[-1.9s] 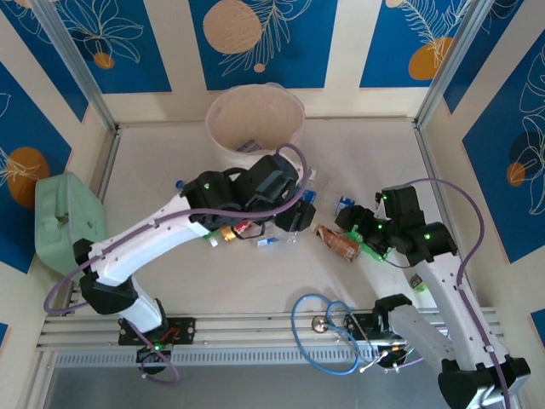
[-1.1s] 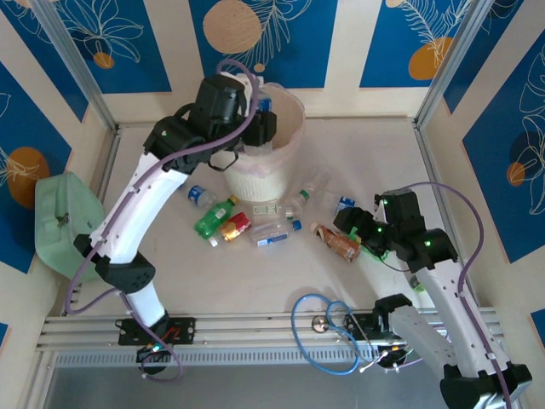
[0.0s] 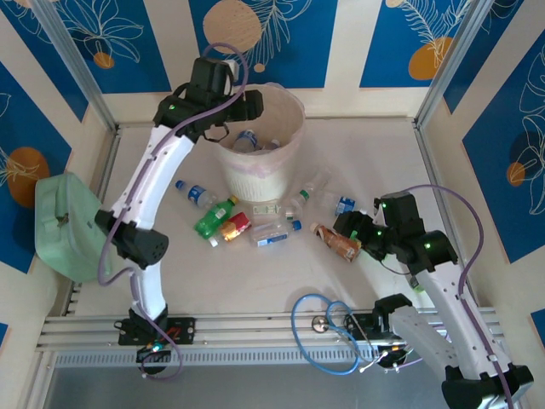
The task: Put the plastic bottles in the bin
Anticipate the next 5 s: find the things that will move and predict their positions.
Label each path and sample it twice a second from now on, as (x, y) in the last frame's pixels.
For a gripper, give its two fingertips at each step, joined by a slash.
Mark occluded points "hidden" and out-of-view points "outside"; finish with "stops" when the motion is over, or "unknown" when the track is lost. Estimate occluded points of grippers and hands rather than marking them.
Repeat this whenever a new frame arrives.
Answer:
brown coffee bottle: (336, 242) (336, 242) (336, 242) (336, 242) (336, 241) (336, 241) (335, 237) (335, 233) (331, 217) (311, 150) (291, 107)
robot's left gripper: (230, 105)/(258, 103) (218, 188)/(245, 192) (222, 219)/(247, 223) (224, 225)/(248, 228) (221, 232)/(245, 234) (222, 234)/(245, 235) (222, 234)/(246, 235) (220, 234)/(244, 235) (214, 233)/(239, 234) (206, 236)/(232, 235) (208, 238)/(234, 238)
robot's right gripper: (338, 226)/(359, 240) (336, 215)/(358, 230) (342, 207)/(364, 222) (351, 204)/(374, 221) (338, 223)/(362, 236) (323, 238)/(350, 243) (321, 247)/(346, 249) (324, 246)/(341, 248) (326, 223)/(343, 227) (307, 147)/(323, 151) (280, 106)/(294, 112)

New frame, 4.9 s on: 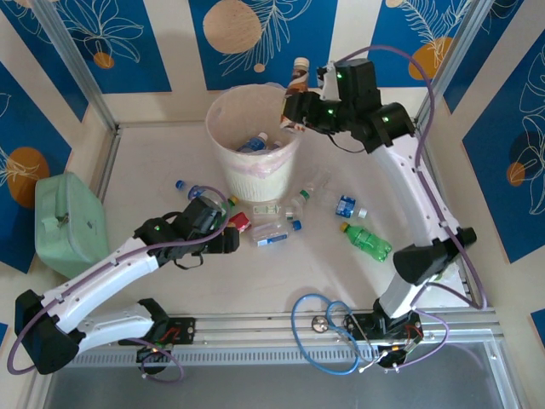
brown coffee bottle: (295, 97) (272, 148) stops
green bottle with yellow cap: (367, 242) (367, 242) (367, 242) (367, 242) (367, 242) (365, 242) (360, 241) (358, 238) (360, 233) (353, 191) (319, 118)
robot's right gripper: (286, 110)/(300, 116) (270, 107)/(292, 117) (310, 145)/(336, 154) (357, 218)/(383, 237) (365, 216)/(388, 238) (366, 220)/(388, 242) (349, 234)/(373, 252) (345, 246)/(367, 259) (349, 247)/(365, 256) (346, 208)/(361, 217) (304, 122)/(320, 129)

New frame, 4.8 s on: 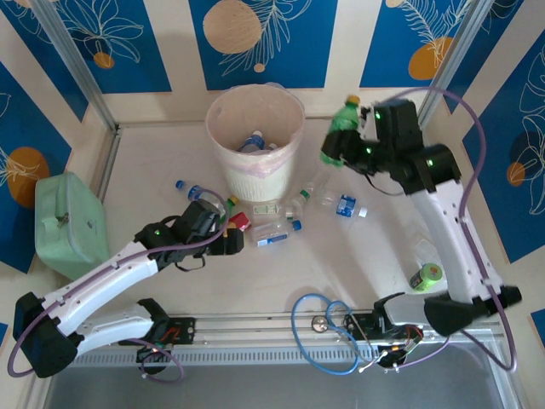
green bottle with yellow cap: (341, 132) (287, 97) (276, 125) (267, 147) stops
clear bottle with blue label and blue cap: (198, 196) (198, 196) (198, 196) (198, 196) (198, 196) (198, 196) (197, 193) (190, 191) (184, 188) (177, 158) (183, 118)
robot's left gripper: (211, 241)/(238, 239) (206, 241)/(234, 239) (201, 240)/(229, 238) (176, 231)/(204, 220) (173, 209)/(196, 191) (181, 204)/(199, 185) (185, 206)/(202, 190) (187, 205)/(199, 194) (182, 201)/(195, 191) (165, 182)/(180, 171) (188, 124)/(203, 115)
robot's right gripper: (326, 147)/(342, 155) (276, 113)/(291, 119) (267, 116)/(289, 125) (286, 147)/(310, 153) (315, 222)/(337, 226) (321, 238)/(343, 244) (321, 239)/(343, 245) (323, 239)/(345, 246) (324, 239)/(347, 246) (324, 240)/(346, 247) (320, 239)/(342, 245)

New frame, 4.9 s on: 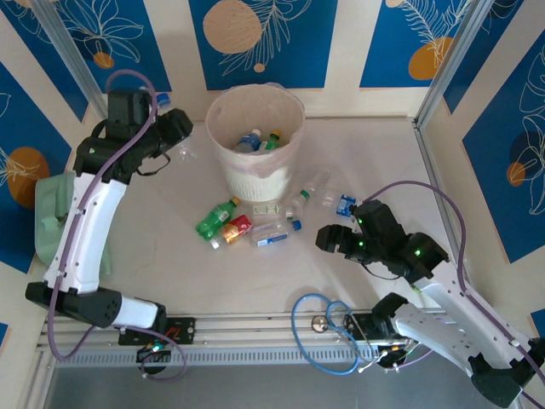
clear bottle with blue label and blue cap: (171, 122) (215, 109) (247, 119) (257, 134) stops
clear bottle with blue label and white cap: (341, 204) (341, 204) (341, 204) (341, 204) (341, 204) (341, 204) (335, 212) (328, 222) (325, 225) (323, 228) (323, 229)
robot's left gripper: (171, 134)/(186, 124) (222, 112)/(237, 104) (229, 112)/(250, 99) (232, 143)/(258, 138) (202, 216)/(226, 213) (202, 225)/(225, 220) (202, 226)/(224, 221) (204, 225)/(227, 220) (203, 229)/(226, 224) stops
robot's right gripper: (320, 239)/(342, 245) (321, 240)/(343, 246) (322, 241)/(344, 248) (331, 230)/(357, 241) (340, 206)/(362, 220) (345, 177)/(365, 193) (333, 187)/(353, 202) (317, 205)/(339, 218) (312, 222)/(336, 231) (309, 231)/(331, 236) (314, 230)/(331, 234)

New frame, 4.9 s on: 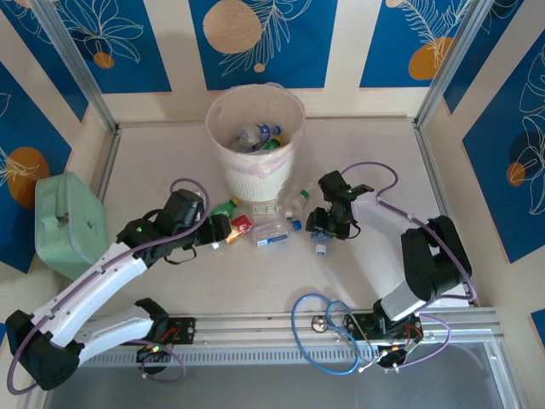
clear bottle with blue label and white cap: (322, 229) (327, 229) (329, 190) (310, 161) (291, 132) (272, 103) (241, 142) stops
robot's right gripper: (314, 231)/(331, 235) (319, 231)/(337, 235) (318, 194)/(336, 199) (303, 163)/(321, 169) (278, 123)/(295, 130) (259, 105)/(279, 115) (258, 105)/(280, 115) (298, 149)/(321, 157) (327, 195)/(351, 206) (320, 181)/(344, 195) (312, 163)/(332, 177)

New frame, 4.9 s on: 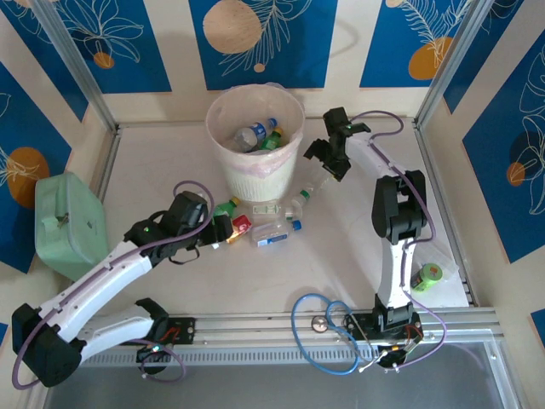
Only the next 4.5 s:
clear bottle with green neck band: (312, 187) (312, 187) (317, 189) (330, 199) (307, 198) (302, 196) (301, 193) (287, 161) (262, 119) (256, 121)
robot's left gripper: (203, 232)/(227, 226) (202, 232)/(226, 226) (202, 232)/(227, 227) (219, 222)/(240, 218) (277, 218)/(293, 222) (288, 221)/(297, 224) (289, 221)/(296, 223) (281, 204)/(289, 208) (251, 129)/(262, 129) (240, 128)/(255, 126)
robot's right gripper: (312, 161)/(332, 175) (314, 174)/(333, 187) (318, 180)/(330, 188) (332, 182)/(345, 192) (308, 176)/(322, 186) (302, 175)/(315, 185) (299, 175)/(314, 185) (356, 157)/(376, 179) (356, 184)/(374, 206) (355, 185)/(374, 207)

